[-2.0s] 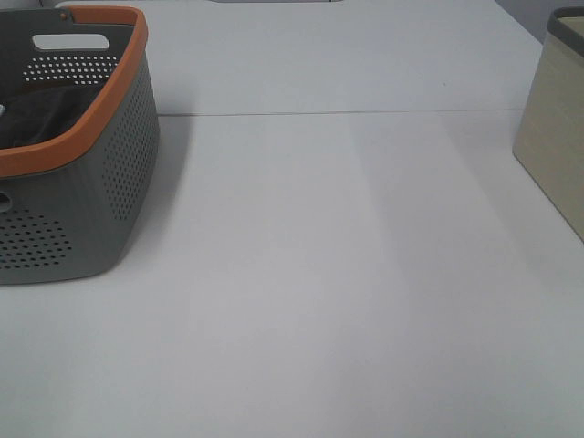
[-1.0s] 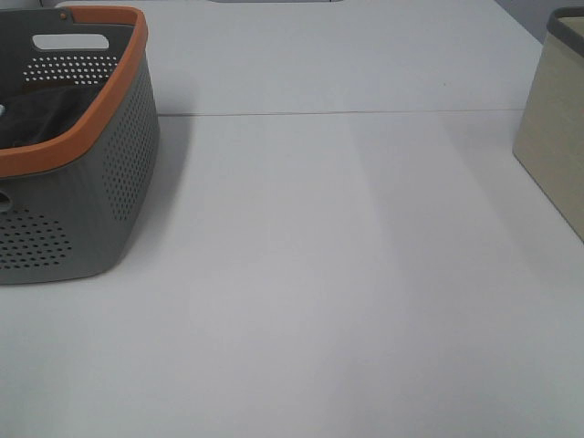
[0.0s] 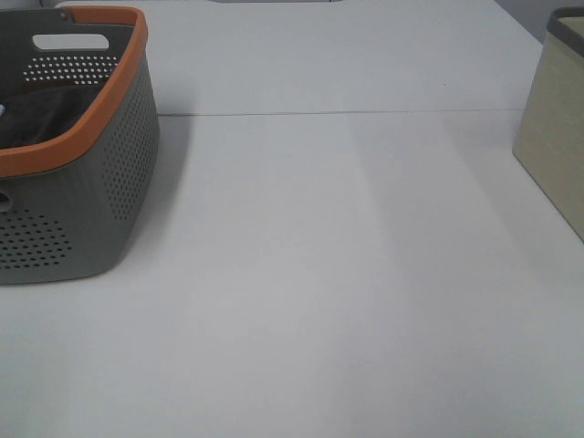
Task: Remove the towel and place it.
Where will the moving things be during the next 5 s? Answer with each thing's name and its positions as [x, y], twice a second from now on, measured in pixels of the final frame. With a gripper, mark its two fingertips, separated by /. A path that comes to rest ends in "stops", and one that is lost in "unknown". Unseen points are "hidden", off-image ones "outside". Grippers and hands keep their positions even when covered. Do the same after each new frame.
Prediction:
left gripper: outside outside outside outside outside outside outside [21, 151]/[0, 153] [26, 155]/[2, 157] [32, 160]/[4, 162] [33, 161]/[4, 162]

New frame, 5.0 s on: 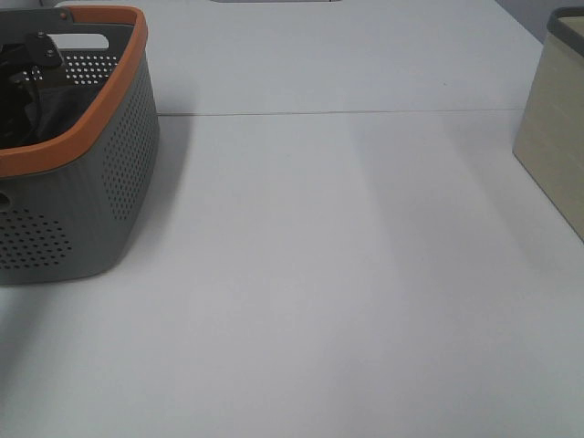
dark gray towel: [42, 120] [42, 120] [42, 120] [42, 120] [42, 120] [40, 118] [38, 115] [34, 107] [30, 94] [26, 85] [45, 59]
left gripper: [33, 161]/[4, 162] [29, 165]/[6, 167] [20, 170]/[13, 171] [20, 166]/[15, 166] [20, 157]/[15, 158] [14, 125]/[9, 126] [8, 93]/[4, 94] outside outside outside outside

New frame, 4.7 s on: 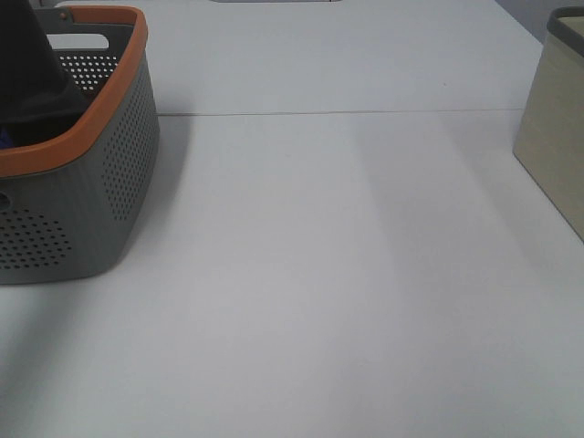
dark gray towel: [29, 68] [59, 51] [142, 46] [250, 47] [281, 54] [277, 57] [288, 59] [283, 74] [305, 76] [304, 74] [300, 71]
right gripper: outside outside outside [459, 33]/[503, 47] [440, 26]/[480, 40] [366, 25]/[405, 40] [279, 25]/[310, 41] [255, 41]/[291, 42] [258, 60]/[293, 60] [270, 67]/[302, 68] [281, 72]/[310, 74]

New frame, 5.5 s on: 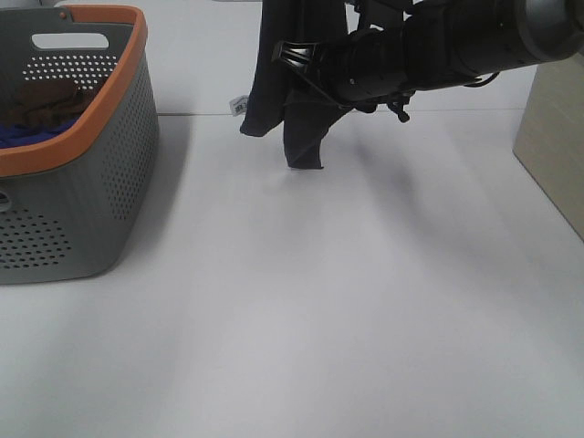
dark gray towel: [300, 73] [307, 71] [313, 76] [306, 82] [290, 85] [300, 100] [288, 101] [319, 77] [321, 56] [331, 55] [338, 118]
right gripper: [277, 75]/[308, 78] [286, 79]/[303, 80] [290, 84]/[298, 83] [294, 100]/[299, 97] [300, 147]/[304, 147] [368, 175]/[373, 177] [425, 117]/[431, 119] [426, 19]/[430, 19] outside outside [447, 117]/[453, 118]

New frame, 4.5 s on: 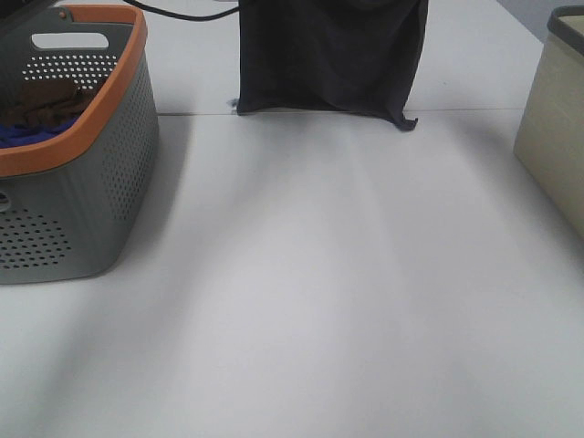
dark gray towel: [331, 55] [339, 122] [344, 150] [349, 178] [353, 203] [355, 216] [349, 216] stops
left gripper: outside [266, 102]/[259, 102] [261, 155]/[255, 155] [250, 209]/[244, 208] [245, 236]/[238, 235] [258, 246]/[239, 241] [270, 232]/[207, 211] [247, 148]/[175, 131] [202, 76]/[121, 64] outside outside
right gripper: outside [447, 117]/[453, 118] [460, 175]/[466, 176] [476, 238]/[483, 239] [473, 266]/[498, 265] [455, 253]/[510, 249] [467, 191]/[530, 186] [479, 84]/[545, 93] [484, 0]/[545, 29] outside outside

